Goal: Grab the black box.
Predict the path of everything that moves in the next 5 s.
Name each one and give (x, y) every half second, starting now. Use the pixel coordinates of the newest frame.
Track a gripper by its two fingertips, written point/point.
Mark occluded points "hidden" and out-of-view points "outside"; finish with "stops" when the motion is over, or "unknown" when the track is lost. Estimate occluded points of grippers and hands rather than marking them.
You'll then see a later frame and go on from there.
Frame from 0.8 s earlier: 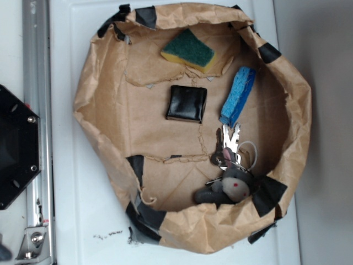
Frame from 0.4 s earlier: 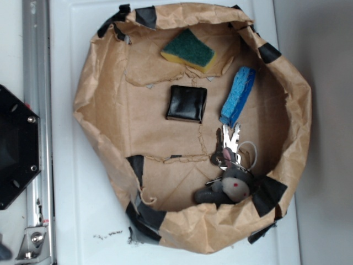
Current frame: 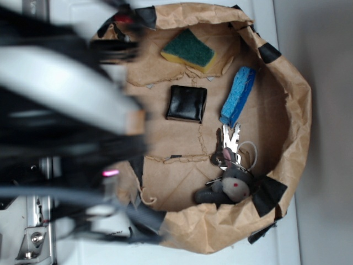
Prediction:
green and yellow sponge: (188, 51) hidden hidden hidden hidden hidden hidden hidden hidden hidden (197, 52)
robot's right gripper: (105, 110)/(94, 191) (166, 90)/(155, 163) (204, 76)/(193, 136) (194, 79)/(178, 129) (192, 88)/(176, 134) (205, 72)/(190, 119) (194, 68)/(176, 115) (196, 60)/(180, 107) (205, 68)/(190, 115) (208, 84)/(193, 129) (188, 104)/(168, 147)

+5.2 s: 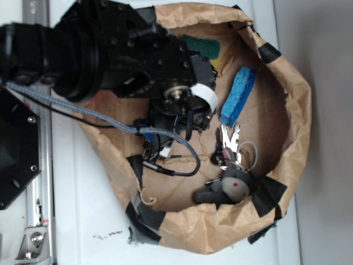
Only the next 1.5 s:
robot's right gripper: (184, 106)/(165, 149) (187, 109)/(170, 149) (190, 108)/(173, 149) (203, 79)/(192, 132)

